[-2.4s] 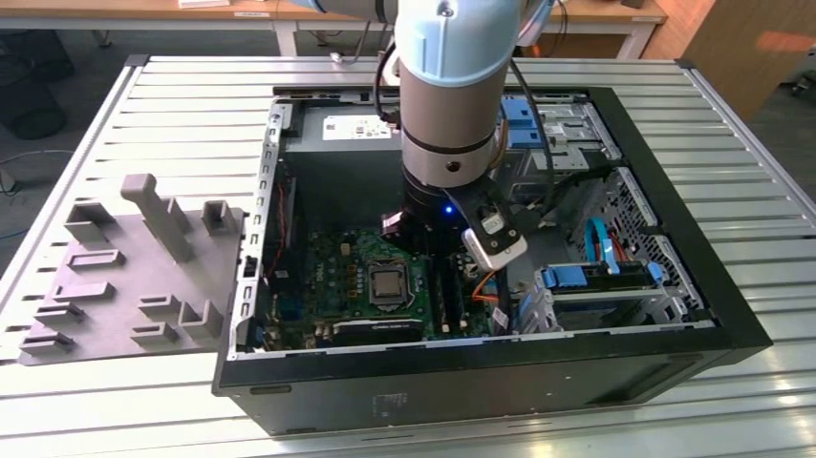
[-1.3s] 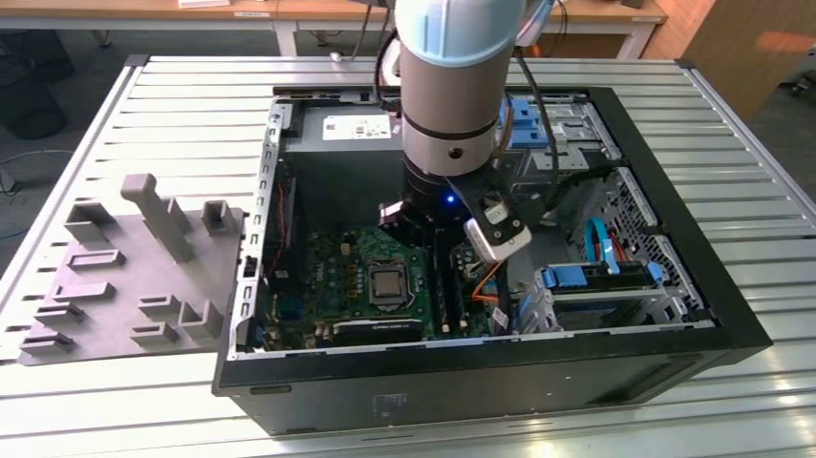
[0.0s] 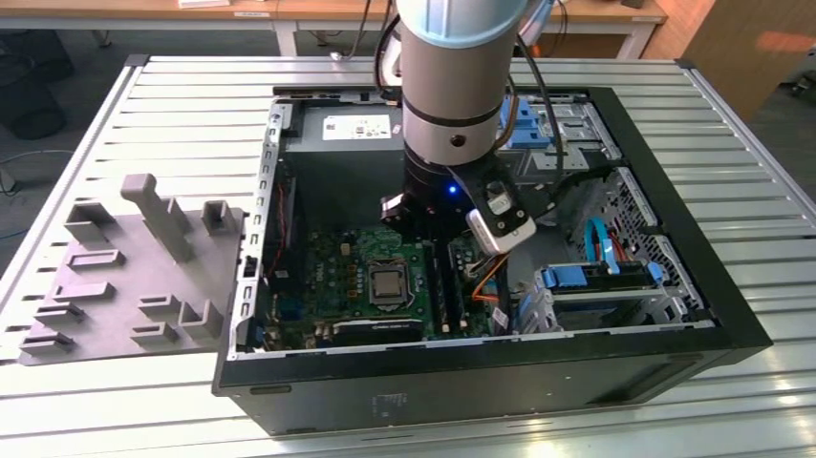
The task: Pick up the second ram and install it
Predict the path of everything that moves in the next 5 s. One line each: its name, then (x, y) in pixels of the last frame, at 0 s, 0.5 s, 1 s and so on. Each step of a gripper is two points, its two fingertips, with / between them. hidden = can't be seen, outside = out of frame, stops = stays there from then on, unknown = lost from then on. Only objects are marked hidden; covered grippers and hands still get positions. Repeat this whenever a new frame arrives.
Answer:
gripper: (444, 254)/(438, 254) (442, 254)/(441, 254) (442, 254)/(441, 254) (442, 254)/(441, 254) (441, 253)/(441, 253) (440, 244)/(439, 244) (440, 241)/(439, 241) (440, 237)/(439, 237) stops

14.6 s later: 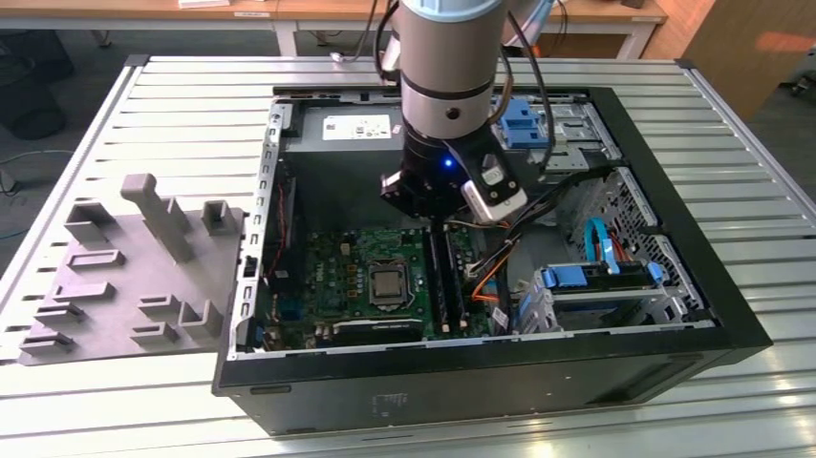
gripper: (439, 232)/(438, 232) (439, 234)/(439, 234) (439, 235)/(439, 235) (440, 239)/(440, 239) (441, 243)/(440, 243) (441, 244)/(440, 244) (441, 246)/(441, 246) (442, 250)/(441, 250) stops

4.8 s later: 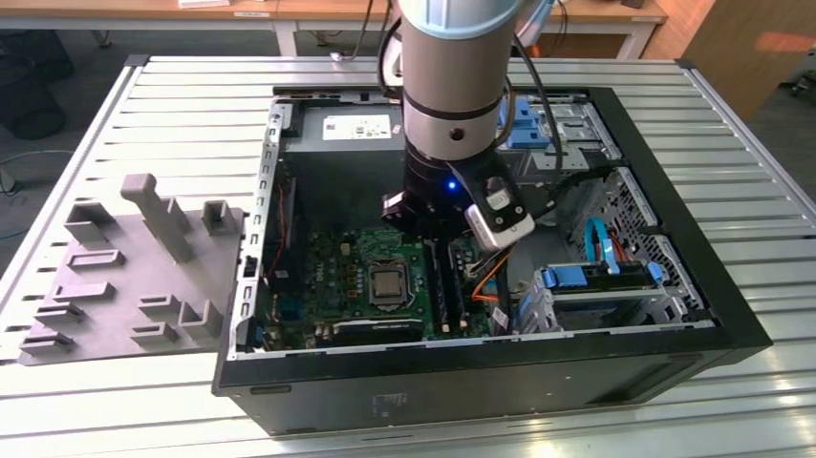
gripper: (443, 255)/(442, 255) (443, 256)/(442, 256) (444, 259)/(443, 259) (444, 264)/(444, 264) (445, 267)/(444, 267) (446, 272)/(445, 272) (447, 277)/(446, 277) (447, 281)/(447, 281) stops

